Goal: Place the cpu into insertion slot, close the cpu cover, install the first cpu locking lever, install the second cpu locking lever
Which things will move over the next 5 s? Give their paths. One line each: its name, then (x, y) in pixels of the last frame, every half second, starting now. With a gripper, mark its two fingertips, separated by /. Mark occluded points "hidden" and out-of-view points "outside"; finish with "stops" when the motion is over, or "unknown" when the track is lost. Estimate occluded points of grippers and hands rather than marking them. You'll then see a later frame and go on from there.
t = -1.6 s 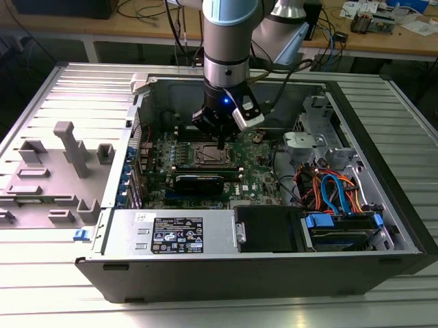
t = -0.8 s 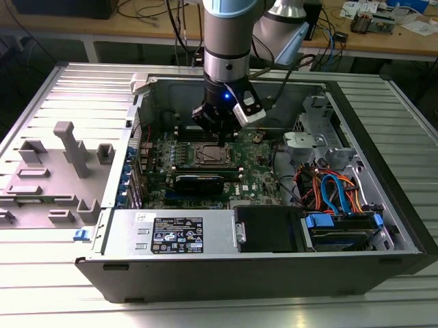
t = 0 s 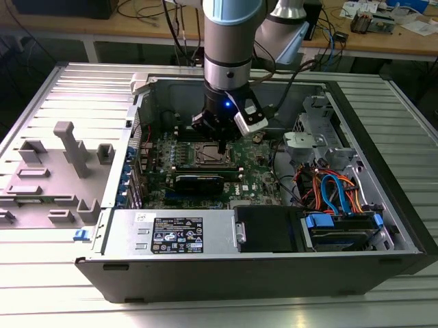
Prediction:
gripper: (220, 150)/(220, 150) (221, 149)/(220, 149) (221, 148)/(221, 148) (221, 151)/(221, 151) (221, 152)/(221, 152) (218, 153)/(217, 153) (214, 154)/(214, 154) (212, 156)/(211, 156) stops

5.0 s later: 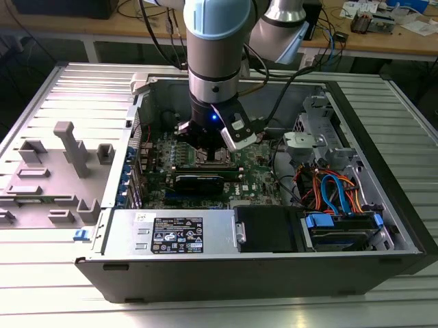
gripper: (210, 156)/(209, 156) (209, 157)/(209, 157) (209, 158)/(208, 158) (208, 159)/(208, 159) (206, 160)/(205, 160) (203, 160)/(203, 160) (199, 161)/(199, 161) stops

